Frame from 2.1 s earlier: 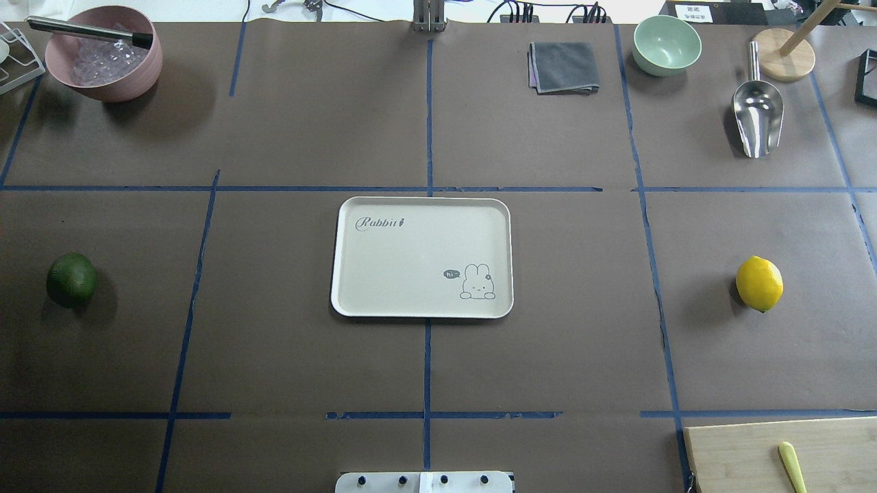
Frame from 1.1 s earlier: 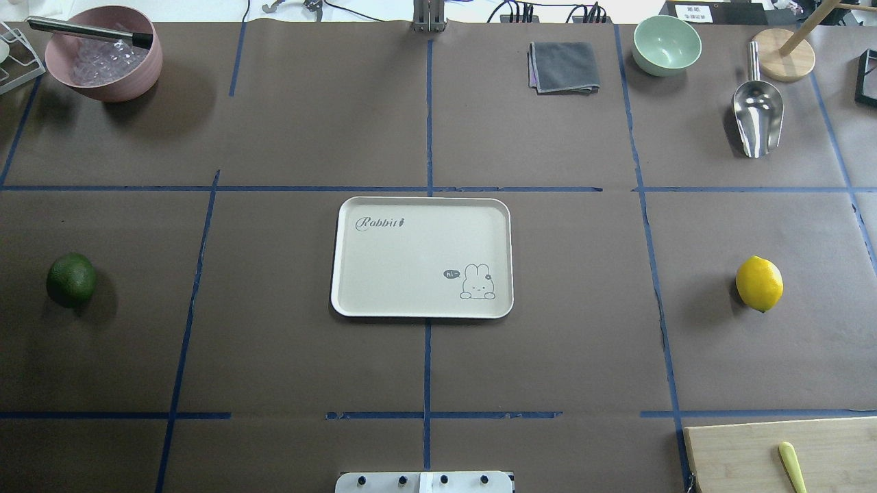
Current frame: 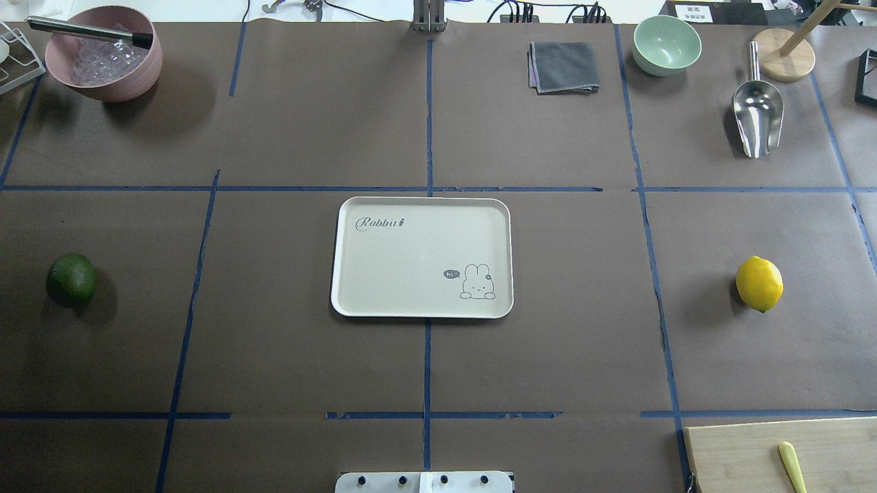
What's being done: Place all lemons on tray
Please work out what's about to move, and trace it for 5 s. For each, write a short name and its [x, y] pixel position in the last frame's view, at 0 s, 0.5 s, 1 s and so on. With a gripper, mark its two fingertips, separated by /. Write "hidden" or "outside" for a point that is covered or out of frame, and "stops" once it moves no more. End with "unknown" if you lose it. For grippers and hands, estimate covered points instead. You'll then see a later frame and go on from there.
yellow lemon: [759, 283] [759, 283] [759, 283] [759, 283] [759, 283] [759, 283] [758, 283] [709, 276] [603, 264] [504, 252] [473, 254]
robot's right gripper: outside [832, 234]/outside [780, 249]/[832, 247] [750, 271]/[801, 268] [741, 284]/[792, 277] [734, 289]/[785, 282] [733, 288]/[775, 283] [716, 277]/[753, 272] [581, 259]/[618, 263] [478, 247]/[516, 255] [450, 249]/[486, 256]

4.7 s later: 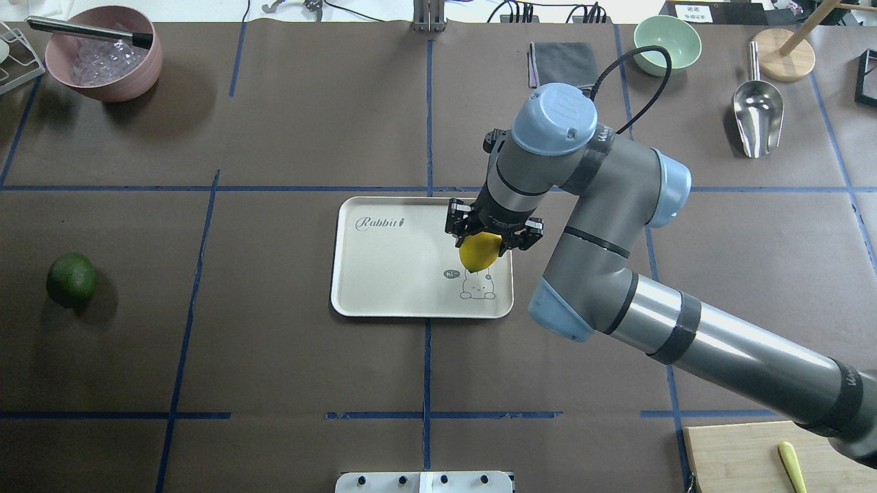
yellow lemon: [481, 249] [469, 257] stops
robot's left gripper: outside outside outside outside outside outside/[24, 233] [13, 262]/[69, 263] [19, 268]/[74, 270] [30, 274]/[83, 277] [43, 278]/[94, 282] [58, 284]/[95, 287]
robot's right gripper: [461, 245]/[497, 253] [448, 254]/[484, 261] [449, 260]/[485, 266] [443, 260]/[492, 268] [457, 243]/[508, 254] [549, 224]/[601, 234] [633, 225]/[686, 231] [747, 210]/[801, 209] [845, 212]/outside [863, 216]/outside [867, 219]/outside

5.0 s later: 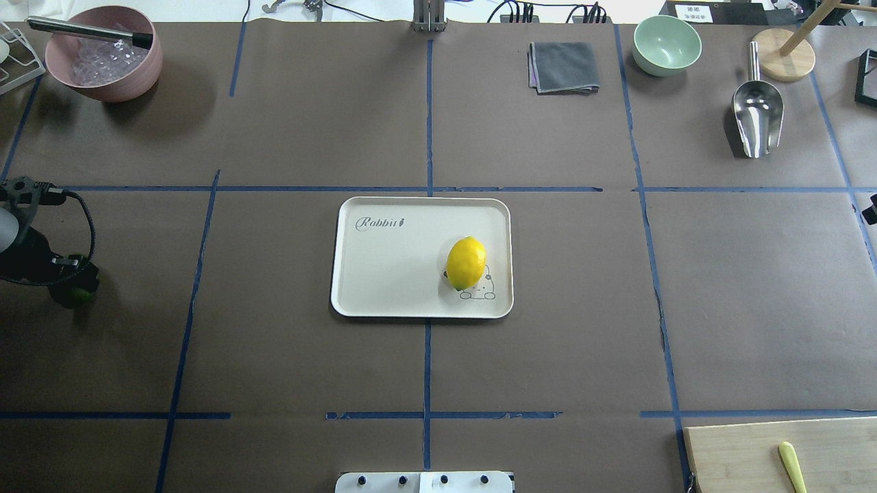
dark green lemon: [73, 282] [138, 267] [240, 264] [355, 269] [379, 265] [390, 263] stops
robot's left gripper: [58, 284]/[95, 287] [99, 274]/[134, 274] [251, 269]/[288, 264] [345, 271]/[383, 268] [365, 269]/[402, 267] [377, 266]/[413, 264] [376, 265]/[413, 264] [368, 261]/[418, 258] [295, 233]/[350, 233] [108, 195]/[162, 210] outside
robot's right gripper: [867, 219]/outside outside outside outside stops

